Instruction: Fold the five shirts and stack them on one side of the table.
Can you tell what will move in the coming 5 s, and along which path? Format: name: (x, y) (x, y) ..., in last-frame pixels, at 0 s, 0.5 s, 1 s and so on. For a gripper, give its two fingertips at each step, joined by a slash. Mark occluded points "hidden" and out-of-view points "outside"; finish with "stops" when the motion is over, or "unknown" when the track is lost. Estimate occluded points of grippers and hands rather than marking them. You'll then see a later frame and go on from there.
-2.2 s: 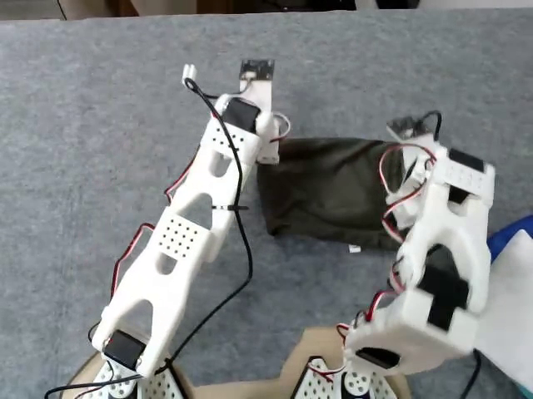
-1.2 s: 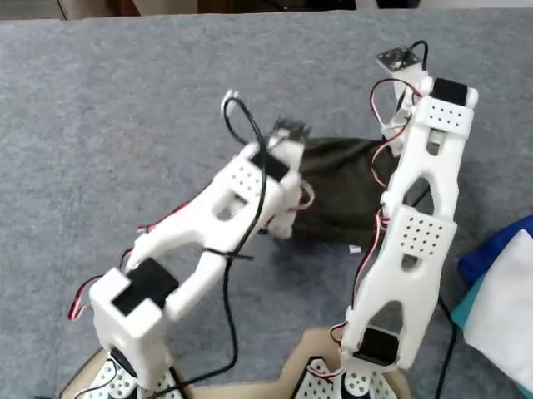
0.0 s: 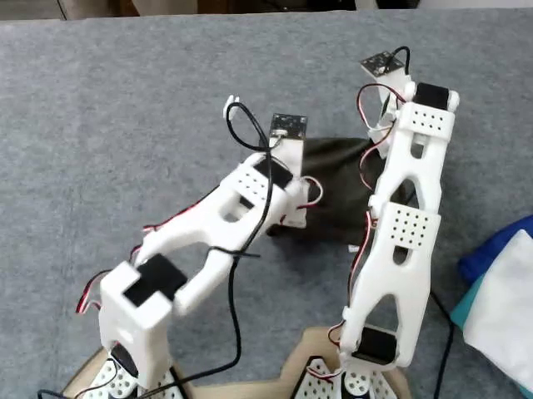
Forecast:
white folded shirt: (513, 313) (513, 313) (513, 313) (513, 313) (513, 313) (513, 313) (513, 313) (513, 313) (513, 313) (513, 313) (507, 297)
blue folded shirt: (508, 273) (508, 273) (508, 273) (508, 273) (508, 273) (508, 273) (508, 273) (508, 273) (508, 273) (508, 273) (503, 258)
teal folded shirt: (504, 323) (504, 323) (504, 323) (504, 323) (504, 323) (504, 323) (504, 323) (504, 323) (504, 323) (504, 323) (497, 308)
left gripper: (286, 223)/(281, 221) (283, 235)/(278, 232) (268, 183)/(258, 182) (265, 152)/(254, 152) (267, 156)/(260, 155) (264, 149)/(255, 148) (247, 136)/(235, 135) (189, 119)/(177, 118) (166, 132)/(154, 132) (150, 143)/(138, 144) (150, 143)/(138, 144)
right gripper: (384, 160)/(390, 157) (383, 162)/(388, 160) (397, 155)/(409, 150) (400, 193)/(414, 188) (399, 238)/(411, 235) (405, 241)/(419, 242) (406, 240)/(423, 247) (386, 253)/(403, 269) (366, 237)/(385, 258) (348, 229)/(369, 253) (354, 219)/(367, 234)

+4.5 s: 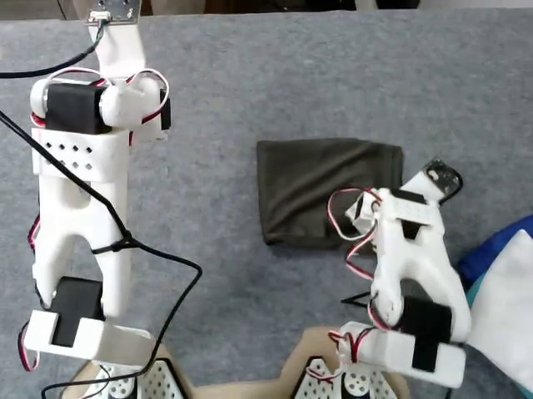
dark olive green shirt: (330, 195) (327, 184) (323, 178) (321, 175) (326, 172) (345, 168) (354, 166) (314, 145) (311, 142) (313, 154) (298, 165)
white folded shirt: (513, 313) (507, 297) (504, 291) (501, 287) stops
blue folded shirt: (508, 273) (503, 258) (499, 251) (496, 248) stops
teal folded shirt: (504, 323) (497, 308) (492, 303) (490, 299) stops
grey felt mat: (268, 201) (266, 192) (263, 187) stops
left gripper: (150, 143)/(138, 144) (150, 143)/(138, 144) (150, 143)/(138, 144) (150, 143)/(138, 144) (150, 143)/(138, 144) (150, 143)/(138, 144) (148, 144)/(137, 145) (125, 150)/(113, 151) (110, 153)/(98, 155) stops
right gripper: (348, 229)/(369, 253) (354, 219)/(367, 234) (353, 216)/(365, 229) (354, 217)/(362, 226) (366, 209)/(371, 214) (405, 186)/(410, 192) (398, 157)/(402, 162) (297, 96)/(302, 99) (318, 80)/(324, 83) (313, 103)/(319, 105) (239, 127)/(245, 128)

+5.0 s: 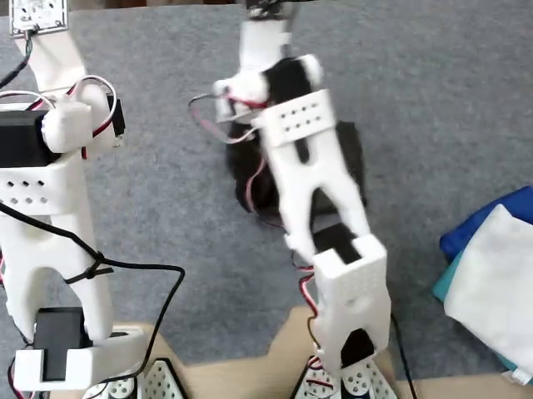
dark olive green shirt: (298, 165) (297, 155) (299, 157) (301, 158) (303, 160) (303, 160) (303, 159) (303, 158) (303, 157) (313, 148) (359, 150)
right gripper: (239, 127)/(245, 128) (324, 114)/(330, 116) (333, 121)/(343, 123) (342, 127)/(356, 131) (351, 134)/(370, 138) (329, 174)/(354, 179) (322, 191)/(345, 197) (325, 192)/(340, 199) (328, 196)/(336, 201) (344, 178)/(349, 182) (407, 171)/(411, 177)

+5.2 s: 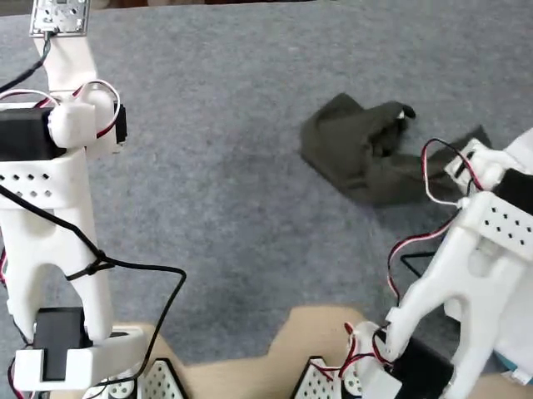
dark olive green shirt: (385, 155) (408, 167) (432, 178) (449, 196) (463, 218) (476, 241) (481, 249) stops
white folded shirt: (501, 287) (501, 287) (501, 288) (502, 292) (502, 298) (503, 304) stops
left gripper: (110, 159)/(98, 160) (106, 158)/(96, 160) (103, 157)/(93, 159) (102, 156)/(92, 159) (102, 156)/(92, 159) (102, 156)/(92, 159) (91, 168)/(82, 171) (78, 222)/(71, 226) (80, 265)/(74, 268) (91, 285)/(85, 287) (101, 304)/(96, 307)
right gripper: (442, 175)/(446, 181) (479, 187)/(482, 193) (516, 199)/(518, 205) outside outside outside (467, 175)/(478, 190) (433, 205)/(444, 212) (406, 243)/(415, 245) (397, 275)/(405, 276) (389, 306)/(395, 307)

